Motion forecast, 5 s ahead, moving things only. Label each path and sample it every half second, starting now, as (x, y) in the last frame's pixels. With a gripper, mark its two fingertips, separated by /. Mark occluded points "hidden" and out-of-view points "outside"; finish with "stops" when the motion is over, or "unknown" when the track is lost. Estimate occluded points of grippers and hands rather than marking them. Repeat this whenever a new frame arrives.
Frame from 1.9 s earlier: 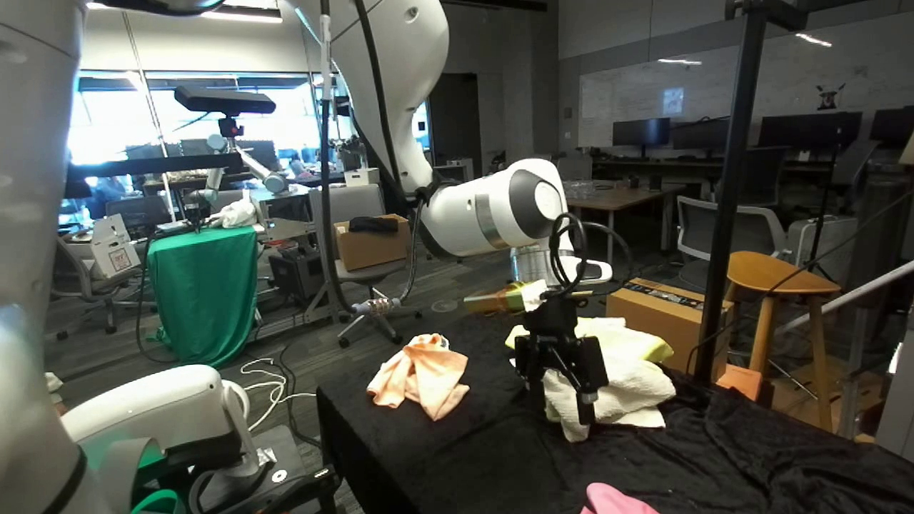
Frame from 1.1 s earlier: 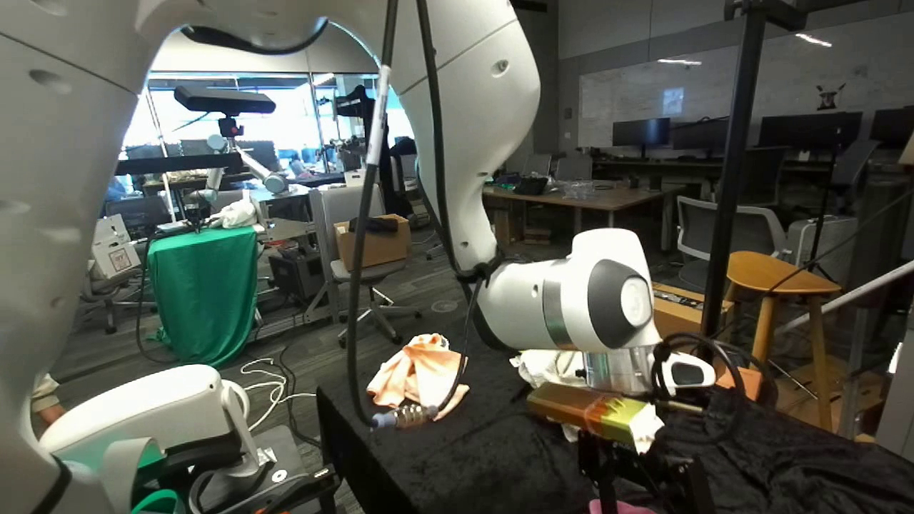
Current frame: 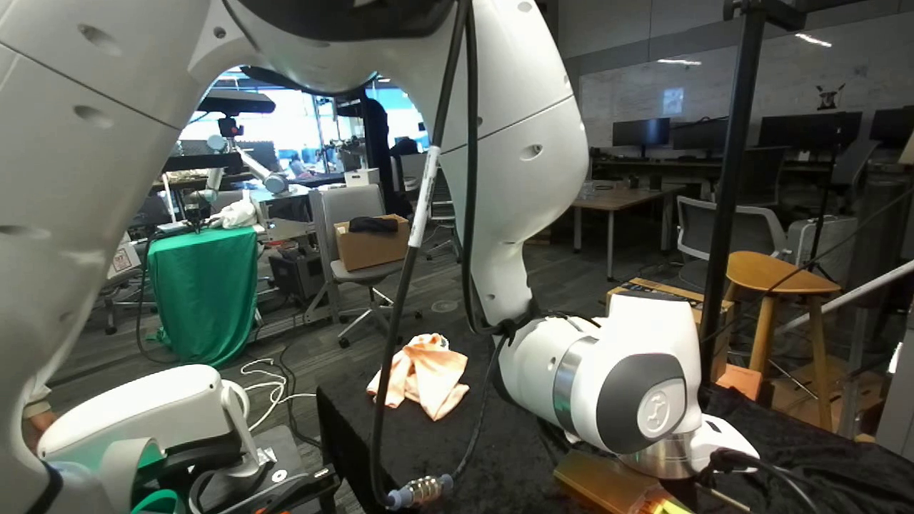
pink cloth: hidden hidden (617, 458) (593, 382) (586, 356) stops
gripper: outside outside (628, 421)/(618, 419) (602, 338)/(595, 335) (598, 313)/(593, 309) (601, 324)/(591, 316) (613, 333)/(586, 312) (608, 321)/(576, 305) (562, 298)/(532, 289) (493, 319)/(464, 313) (462, 333)/(429, 326)

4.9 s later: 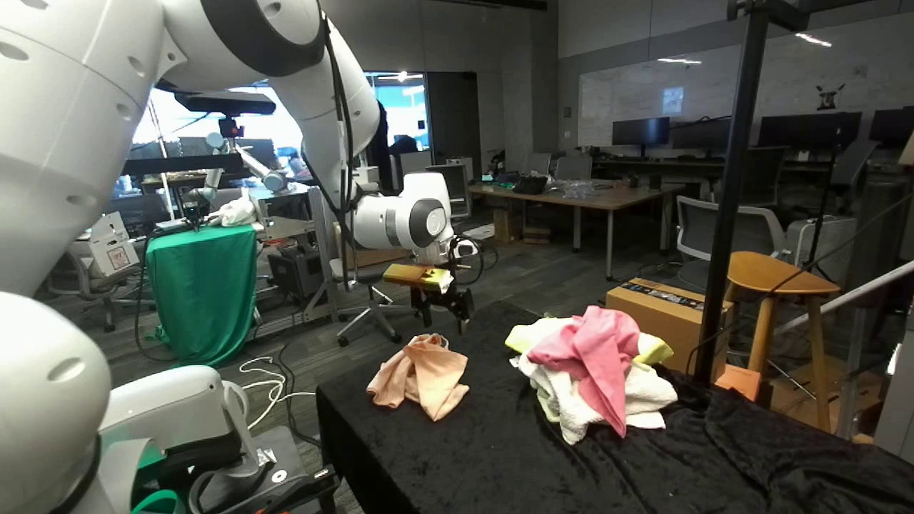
peach cloth: (421, 376) (421, 376) (421, 376) (421, 376) (421, 374) (428, 368) (451, 354) (483, 342) (515, 334) (525, 344) (526, 348)
gripper: (463, 331)/(431, 325) (465, 346)/(432, 338) (455, 362)/(423, 348) (455, 368)/(425, 353) (446, 364)/(434, 358) (444, 359)/(440, 358) (467, 332)/(464, 330) (493, 315)/(490, 311) (528, 314)/(527, 310) (559, 337)/(555, 320) (557, 349)/(549, 314)

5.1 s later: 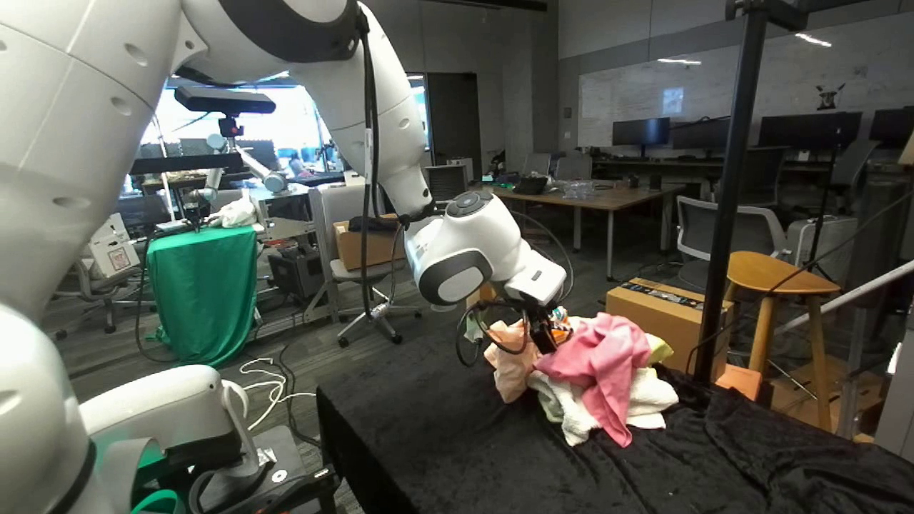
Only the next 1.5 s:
gripper: (556, 349)/(547, 314) (525, 336)/(512, 305) (497, 341)/(479, 315) (467, 296)/(448, 281)

